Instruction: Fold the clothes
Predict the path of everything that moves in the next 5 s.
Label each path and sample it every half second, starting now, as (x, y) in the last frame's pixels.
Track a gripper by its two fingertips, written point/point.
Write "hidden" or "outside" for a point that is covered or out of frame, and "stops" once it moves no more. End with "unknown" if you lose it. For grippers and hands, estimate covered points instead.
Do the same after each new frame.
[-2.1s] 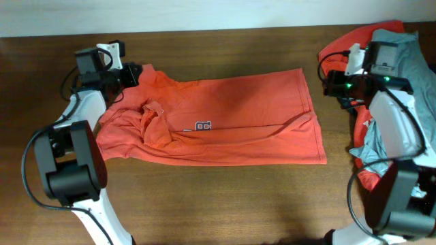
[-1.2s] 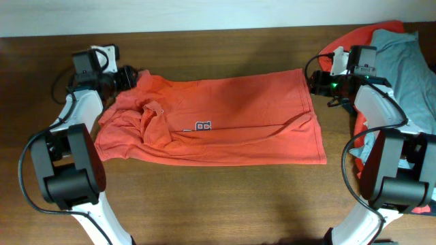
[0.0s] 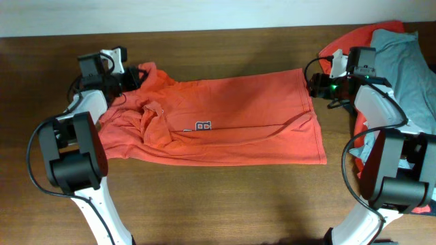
orange-red T-shirt with letter print: (213, 120) (213, 120) (213, 120) (213, 120) (213, 120) (213, 120) (214, 120) (215, 122) (215, 135) stops
robot's left gripper: (146, 71)/(147, 71) (149, 71)/(149, 70) (149, 75)/(149, 74) (148, 76)/(149, 75) (147, 76)/(148, 76) (147, 76)/(148, 76) (144, 75)/(145, 75) (133, 81)/(134, 81) (130, 110)/(131, 109) (127, 126)/(137, 122) (128, 125)/(136, 122)
robot's right gripper: (307, 85)/(325, 88) (302, 74)/(319, 77) (284, 72)/(302, 72) (288, 71)/(309, 71) (296, 73)/(305, 73) (299, 74)/(300, 74) (310, 73)/(310, 73) (323, 86)/(324, 86) (326, 112)/(326, 112) (327, 116)/(336, 118) (319, 118)/(322, 119)

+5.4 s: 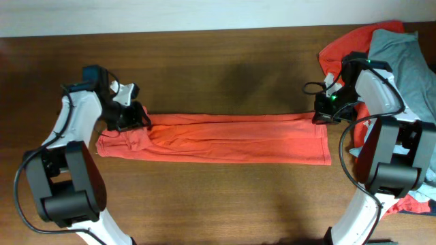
orange-red T-shirt with letter print: (215, 138) (218, 139) (218, 139) (218, 139) (218, 139) (218, 139) (218, 138) (218, 138) (217, 138) (207, 138) (191, 138)
robot's left gripper: (142, 126)/(151, 124) (155, 137)/(170, 136) (138, 118)/(163, 118) (135, 123)/(161, 124) (135, 123)/(161, 124) (133, 124)/(162, 124) (133, 124)/(162, 125) (133, 124)/(162, 125) (133, 125)/(163, 126) (133, 127)/(163, 127) (133, 129)/(163, 129)
robot's right gripper: (313, 122)/(316, 122) (313, 121)/(316, 122) (313, 120)/(318, 122) (333, 123)/(351, 131) (317, 137)/(334, 144) (308, 136)/(317, 139) (309, 131)/(318, 137) (315, 126)/(325, 134) (318, 131)/(318, 131) (292, 116)/(292, 116) (239, 124)/(240, 124)

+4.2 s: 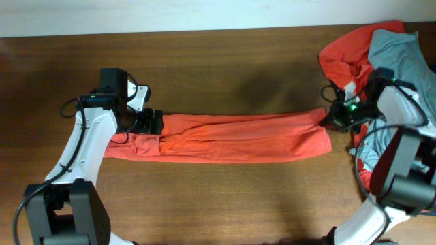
orange-red T-shirt with letter print: (217, 137) (201, 138) (190, 138) stops
robot's left gripper: (133, 126)/(163, 126) (133, 128)/(163, 128) (133, 129)/(163, 129) (133, 129)/(163, 129) (133, 129)/(163, 129) (133, 129)/(163, 129) (133, 129)/(163, 129) (133, 129)/(163, 129) (132, 132)/(163, 132) (106, 137)/(137, 132) (107, 137)/(136, 133)
robot's right gripper: (320, 122)/(320, 122) (266, 119)/(266, 119) (229, 127)/(229, 127) (212, 132)/(222, 131) (236, 127)/(249, 127) (236, 131)/(250, 130) (236, 142)/(241, 141) (218, 161)/(228, 158) (240, 134)/(251, 132) (261, 128)/(272, 127) (261, 130)/(273, 129)

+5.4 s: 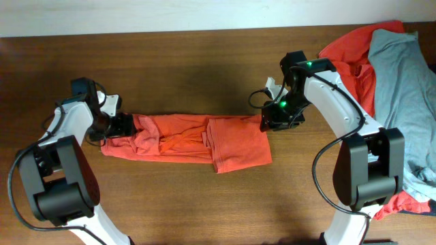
robot's right gripper: (262, 130)/(273, 129) (249, 132)/(262, 128) (218, 136)/(233, 128) (210, 142)/(226, 135) (202, 148)/(219, 140) (211, 146)/(218, 142) (213, 139)/(213, 139) (210, 130)/(211, 129) (212, 131)/(225, 126) (254, 113)/(268, 110) (254, 113)/(268, 110)

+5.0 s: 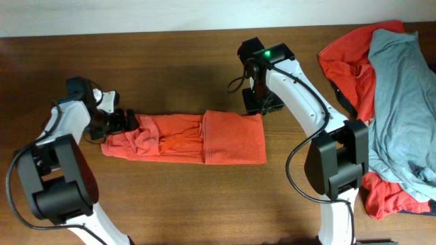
orange-red T-shirt with letter print: (185, 138) (172, 137) (131, 133) (142, 130) (157, 131) (169, 135) (173, 138) (173, 139) (171, 138) (170, 137) (170, 133)
robot's left gripper: (114, 133)/(140, 126) (133, 135)/(134, 134) (73, 127)/(75, 126) (101, 103)/(103, 102) (160, 104)/(161, 104) (168, 114)/(171, 115) (183, 126)/(201, 130) (151, 109)/(169, 112) (138, 135)/(155, 136) (133, 139)/(151, 139) (133, 124)/(158, 123)
robot's right gripper: (254, 113)/(268, 110) (254, 113)/(269, 110) (290, 99)/(305, 100) (303, 98)/(318, 99) (303, 99)/(318, 99) (303, 99)/(318, 100) (303, 99)/(318, 99) (274, 108)/(286, 108) (224, 130)/(235, 125) (198, 155)/(209, 145) (197, 141)/(204, 133)

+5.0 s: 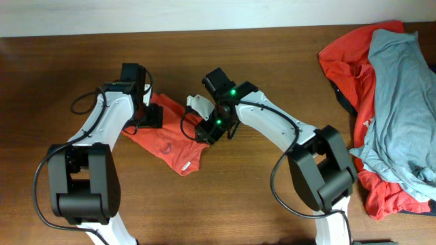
orange-red T-shirt with letter print: (170, 133) (170, 127) (175, 125) (175, 125) (172, 126) (164, 128) (110, 117) (98, 119) (97, 119) (93, 110) (93, 109)
robot's left gripper: (133, 124)/(158, 123) (131, 120)/(162, 120) (133, 124)/(164, 116) (153, 151)/(172, 128) (156, 141)/(165, 129) (146, 139)/(147, 137) (69, 138)/(92, 117) (95, 134)/(103, 127) (112, 114)/(112, 114) (98, 100)/(113, 95) (71, 90)/(99, 78)
robot's right gripper: (197, 141)/(204, 133) (207, 132)/(219, 122) (224, 97)/(244, 87) (252, 90)/(273, 83) (253, 91)/(274, 84) (253, 92)/(274, 85) (253, 93)/(274, 86) (254, 94)/(275, 87) (254, 95)/(275, 89) stops

